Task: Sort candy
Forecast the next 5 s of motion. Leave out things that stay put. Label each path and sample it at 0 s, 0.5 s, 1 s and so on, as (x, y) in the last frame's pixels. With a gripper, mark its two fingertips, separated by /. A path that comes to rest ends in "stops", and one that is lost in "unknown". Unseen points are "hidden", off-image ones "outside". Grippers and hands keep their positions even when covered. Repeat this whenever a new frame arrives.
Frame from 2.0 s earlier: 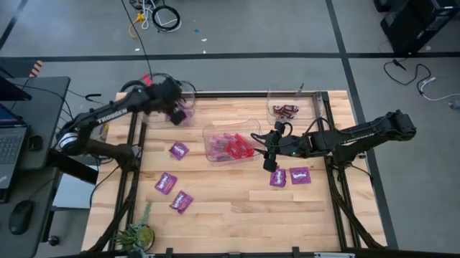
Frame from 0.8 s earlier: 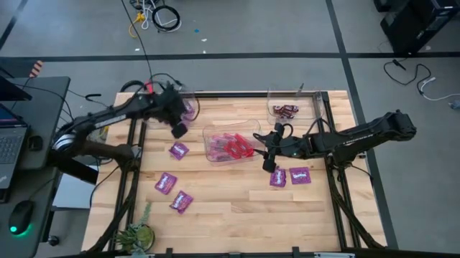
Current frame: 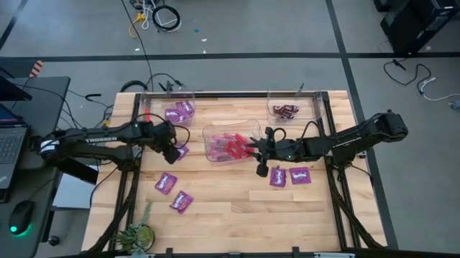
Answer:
purple candy packet: (179, 150) (179, 150) (183, 147) (181, 110) (181, 102) (184, 107) stops
purple candy packet: (166, 183) (166, 183) (166, 183) (166, 183) (166, 183) (166, 183) (166, 183) (166, 183) (165, 185) (172, 180) (167, 129)
robot's left gripper: (171, 149)/(174, 152) (168, 146)/(175, 151) (178, 148)/(179, 148) (176, 111)/(176, 111) (177, 101)/(178, 102) (179, 106)/(181, 109) (174, 153)/(174, 153) (172, 175)/(173, 179) (170, 176)/(172, 183) (177, 173)/(177, 173) (181, 118)/(181, 118)

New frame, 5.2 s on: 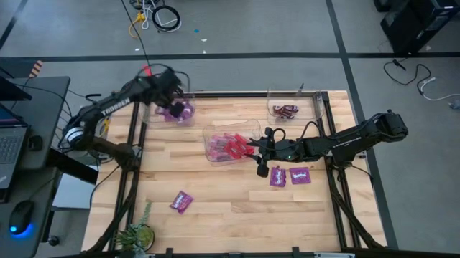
purple candy packet: (181, 202) (181, 202) (181, 202) (181, 202) (181, 202) (181, 202) (182, 202) (183, 201) hidden (184, 110) (182, 108)
robot's left gripper: (169, 102)/(169, 102) (164, 104)/(166, 105) (178, 105)/(179, 107) (180, 159)/(180, 159) (179, 193)/(180, 194) (178, 196)/(179, 203) (186, 188)/(187, 197) (186, 193)/(187, 201) (188, 178)/(188, 178) (182, 115)/(182, 115) (174, 105)/(175, 105)

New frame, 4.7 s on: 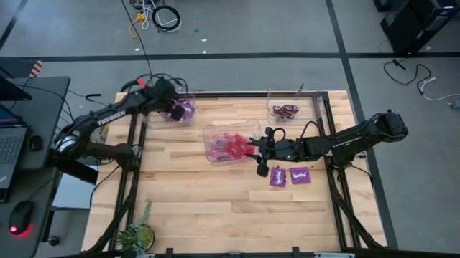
purple candy packet: (278, 177) (278, 177) (278, 177) (278, 177) (277, 176) (272, 175) (260, 166) (245, 154) (244, 151) (244, 147) (243, 145)
robot's left gripper: (172, 104)/(172, 104) (176, 102)/(178, 104) (182, 99)/(184, 102) (198, 117)/(198, 117) (201, 131)/(201, 131) (207, 135)/(207, 135) (224, 145)/(223, 151) (232, 140)/(232, 148) (240, 146)/(238, 154) (240, 143)/(238, 152) (239, 145)/(239, 146)
robot's right gripper: (245, 153)/(247, 145) (245, 153)/(247, 145) (247, 155)/(249, 144) (273, 176)/(277, 166) (281, 179)/(288, 173) (281, 176)/(281, 176) (263, 159)/(263, 159) (252, 149)/(252, 149) (250, 146)/(250, 146) stops

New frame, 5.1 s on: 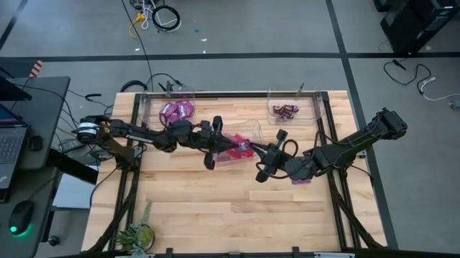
purple candy packet: (243, 145) (215, 127) (186, 108) (178, 110) stops
purple candy packet: (300, 176) (300, 176) (300, 176) (300, 176) (300, 176) hidden hidden hidden hidden (290, 172) (288, 170)
robot's left gripper: (238, 144)/(238, 144) (232, 133)/(232, 133) (182, 99)/(182, 99) (164, 102)/(164, 102) (164, 101)/(169, 106) (201, 120)/(201, 120) (203, 124)/(203, 125) (203, 125)/(203, 125) (207, 130)/(207, 130) (208, 134)/(208, 135) (207, 134)/(207, 135)
robot's right gripper: (250, 145)/(251, 144) (252, 143)/(258, 133) (255, 140)/(263, 129) (253, 139)/(261, 128) (251, 146)/(258, 134) (274, 176)/(278, 165) (298, 186)/(300, 176) (300, 180)/(301, 177) (295, 179)/(296, 178) (297, 178)/(306, 171) (297, 174)/(297, 173)

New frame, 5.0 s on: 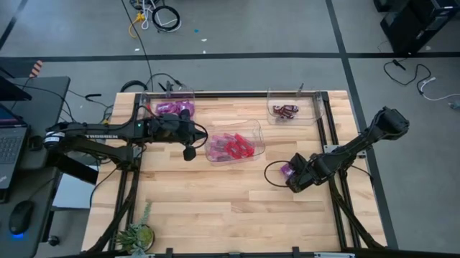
purple candy packet: (288, 170) (276, 169) (272, 163) (265, 160) (259, 161) (248, 153) (222, 135) (197, 117) (186, 110) stops
robot's left gripper: (207, 134)/(207, 135) (213, 141)/(213, 141) (227, 150)/(227, 150) (242, 151)/(241, 158) (252, 151)/(250, 161) (254, 157)/(252, 161) (245, 143)/(245, 143) (187, 100)/(187, 100) (159, 95)/(160, 95) (162, 96)/(165, 100) (206, 138)/(206, 138)
robot's right gripper: (297, 174)/(297, 173) (285, 168)/(285, 168) (273, 160)/(273, 160) (263, 159)/(263, 159) (260, 160)/(260, 160) (259, 161)/(259, 161) (260, 155)/(261, 152) (258, 150)/(262, 142) (257, 147)/(261, 139) (255, 150)/(260, 140) (249, 162)/(249, 161)

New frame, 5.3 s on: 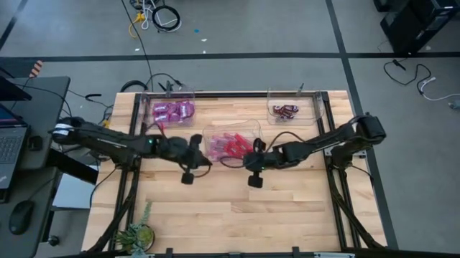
purple candy packet: (185, 108) (185, 108) (185, 108) (185, 108) (185, 108) hidden (200, 108) (200, 107) (200, 107) (203, 106) (205, 106)
purple candy packet: (184, 108) (184, 108) (184, 108) (184, 108) (184, 108) hidden (198, 108) (198, 107) (199, 107) (202, 106) (204, 106)
purple candy packet: (162, 108) (162, 108) (162, 108) (162, 108) (162, 108) hidden hidden hidden (177, 107) (180, 106) (182, 105)
purple candy packet: (183, 109) (183, 109) (183, 109) (183, 109) (183, 109) hidden (198, 108) (198, 108) (198, 107) (201, 107) (203, 106)
purple candy packet: (175, 110) (175, 110) (175, 110) hidden hidden hidden hidden hidden (189, 109) (193, 108) (195, 108)
purple candy packet: (185, 110) (185, 110) (185, 110) (185, 110) (185, 110) hidden (199, 108) (199, 108) (200, 107) (203, 107) (205, 106)
clear container of pink and red candy: (233, 143) (232, 132) (234, 116) (236, 108) (236, 108) (236, 107) (237, 107) (237, 107) (238, 107) (241, 107) (243, 107)
clear container of purple candy: (169, 110) (169, 110) (169, 110) (169, 110) (169, 110) (175, 110) (182, 110) (183, 109) (184, 108) (187, 107) (189, 107)
robot's left gripper: (212, 163)/(212, 163) (213, 151)/(213, 151) (211, 132)/(211, 132) (210, 124)/(210, 124) (189, 107)/(189, 107) (199, 104)/(199, 104) (207, 99)/(207, 99) (188, 125)/(188, 125) (176, 121)/(176, 121) (180, 115)/(180, 115) (181, 115)/(181, 115)
robot's right gripper: (245, 166)/(245, 166) (239, 151)/(239, 151) (239, 131)/(239, 131) (241, 120)/(241, 120) stops

